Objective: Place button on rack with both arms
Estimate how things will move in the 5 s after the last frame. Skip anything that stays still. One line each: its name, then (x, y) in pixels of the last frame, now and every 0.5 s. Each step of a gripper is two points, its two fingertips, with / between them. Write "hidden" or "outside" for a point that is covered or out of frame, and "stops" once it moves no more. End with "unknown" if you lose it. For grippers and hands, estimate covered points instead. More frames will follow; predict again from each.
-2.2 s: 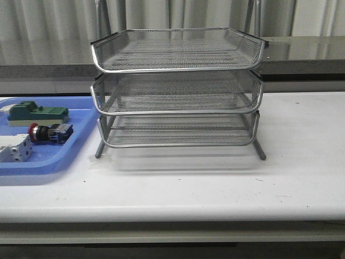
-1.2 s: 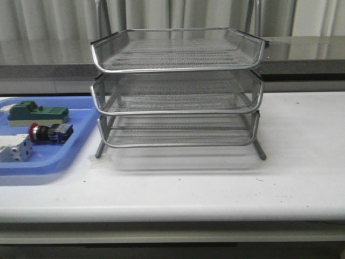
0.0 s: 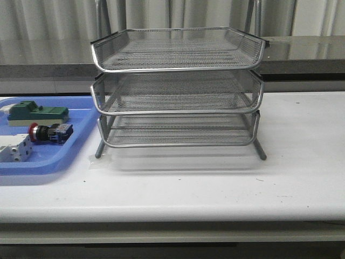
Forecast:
silver wire mesh tray: (177, 93) (177, 93) (177, 93) (177, 93) (177, 93) (176, 94) (174, 98) (174, 107) (175, 117) (174, 118) (175, 121)
robot's right gripper: outside (335, 69)/outside (272, 90)/(293, 109) (248, 97)/(266, 114) (231, 103)/(248, 119) (234, 107)/(242, 116) (236, 125)/(246, 134) (252, 158)/(264, 168) (260, 167)/(275, 179) (254, 156)/(286, 175) outside

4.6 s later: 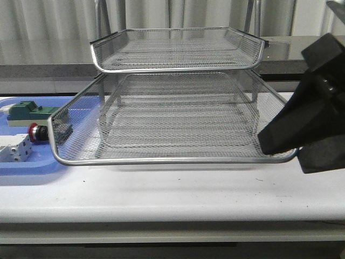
robot's right gripper: (262, 152)/(295, 169) outside outside stops

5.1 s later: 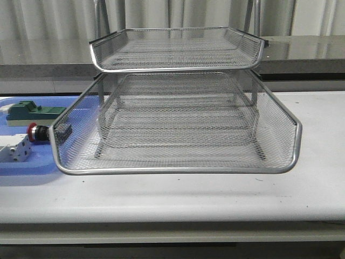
red-capped push button: (51, 133) (51, 133) (51, 133) (51, 133) (51, 130) (51, 123) (51, 115) (44, 89) (32, 53) hidden hidden
robot's left gripper: outside (7, 49)/(26, 61) (40, 98)/(48, 111) (50, 109)/(52, 124) (54, 113)/(56, 129) (57, 134)/(57, 149) (57, 138)/(57, 145) (52, 101)/(54, 108) (28, 24)/(33, 31) outside/(56, 5) (144, 65)/(146, 74)

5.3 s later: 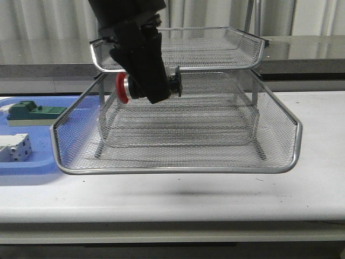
red-capped push button: (149, 85) (158, 107) (164, 121) stops
robot's left gripper: (162, 98)/(165, 108) (164, 112)/(168, 126) (162, 104)/(168, 122) (121, 16)/(130, 25) outside outside outside outside stops

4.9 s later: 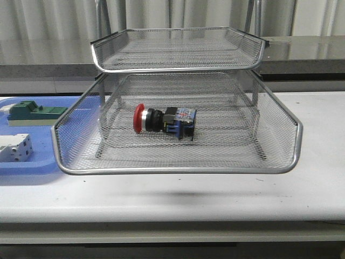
red-capped push button: (164, 121) (164, 121) (164, 121) (165, 117) (167, 109) (168, 101) (168, 92) (169, 86) stops
silver wire mesh tray: (176, 123) (176, 123) (176, 123) (177, 120) (177, 113) (178, 105) (178, 97) (178, 91) stops
robot's right gripper: outside outside (299, 163)/(299, 163) (214, 219)/(214, 219) (183, 176)/(183, 176) (197, 125)/(197, 125) (211, 103)/(211, 103) (330, 45)/(330, 45) outside outside outside

